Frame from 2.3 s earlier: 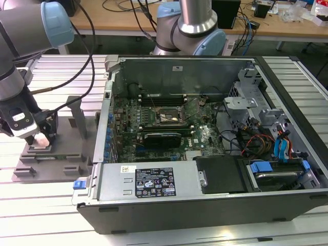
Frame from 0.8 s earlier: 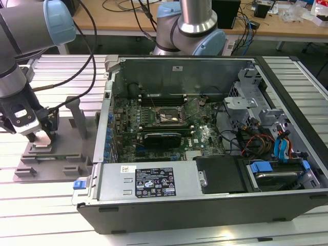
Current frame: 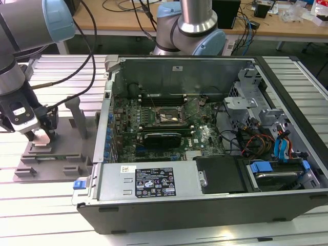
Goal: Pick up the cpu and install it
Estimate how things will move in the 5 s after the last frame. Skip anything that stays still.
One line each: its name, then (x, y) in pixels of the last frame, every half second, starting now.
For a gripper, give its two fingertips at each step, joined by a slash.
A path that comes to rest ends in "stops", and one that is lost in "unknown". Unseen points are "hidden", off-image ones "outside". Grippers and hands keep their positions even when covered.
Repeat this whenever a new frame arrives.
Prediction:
square silver CPU: (40, 137) (40, 136) (39, 135) (38, 134) (37, 133) (37, 132) (36, 131) (34, 129) (32, 127) (30, 124) (29, 122)
gripper: (54, 137)/(36, 139) (53, 137)/(36, 138) (52, 135)/(35, 137) (51, 134)/(34, 136) (51, 133)/(33, 134) (50, 132)/(32, 134) (49, 131)/(31, 132) (48, 129)/(30, 130) (46, 126)/(28, 128) (45, 124)/(26, 125) (44, 122)/(24, 124)

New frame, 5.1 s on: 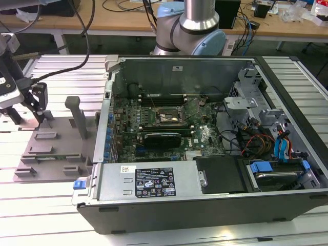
square silver CPU: (28, 121) (26, 119) (25, 116) (23, 114) (21, 111) (19, 109) (16, 104) (14, 101) (12, 97) (10, 93) (7, 90)
gripper: (43, 122)/(24, 123) (42, 119)/(22, 120) (41, 117)/(21, 119) (39, 114)/(18, 115) (37, 111)/(16, 112) (36, 109)/(15, 110) (33, 105)/(12, 106) (31, 101)/(9, 103) (29, 98)/(7, 99) (27, 95)/(5, 96) (25, 92)/(2, 93)

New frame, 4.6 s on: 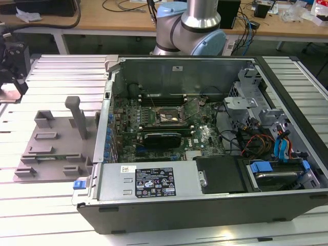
square silver CPU: (9, 93) (7, 89) (5, 86) (3, 82) (1, 78) (0, 75) (1, 74) (9, 74) (21, 74) (40, 74) (58, 74)
gripper: (27, 94)/(4, 95) (25, 91)/(2, 92) (23, 88)/outside (21, 85)/outside (19, 80)/outside (16, 77)/outside (18, 75)/outside (28, 75)/(3, 77) (37, 75)/(13, 77) (62, 75)/(38, 76) (74, 75)/(50, 76)

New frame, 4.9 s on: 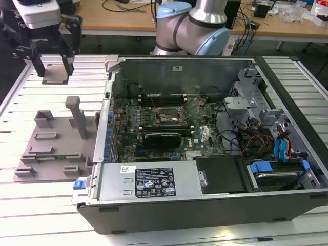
square silver CPU: (55, 74) (67, 74) (78, 74) (90, 75) (101, 75) (119, 77) (136, 79) (147, 80) (160, 81) (166, 82) (172, 84)
gripper: (71, 75)/(48, 76) (80, 75)/(57, 76) (90, 75)/(66, 76) (102, 75)/(79, 76) (117, 76)/(95, 77) (131, 78)/(109, 79) (146, 79)/(125, 80) (158, 81)/(138, 82) (169, 82)/(150, 83) (175, 83)/(155, 84) (180, 84)/(162, 85)

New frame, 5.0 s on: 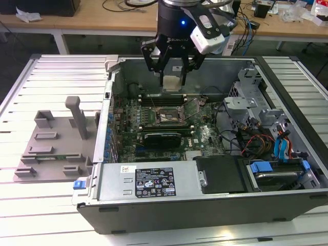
square silver CPU: (172, 84) (175, 85) (177, 87) (176, 90) (177, 93) (178, 96) stops
gripper: (180, 84)/(162, 85) (184, 85)/(166, 86) (184, 87)/(167, 88) (184, 90)/(167, 91) (184, 93)/(168, 94) (185, 96)/(169, 97) stops

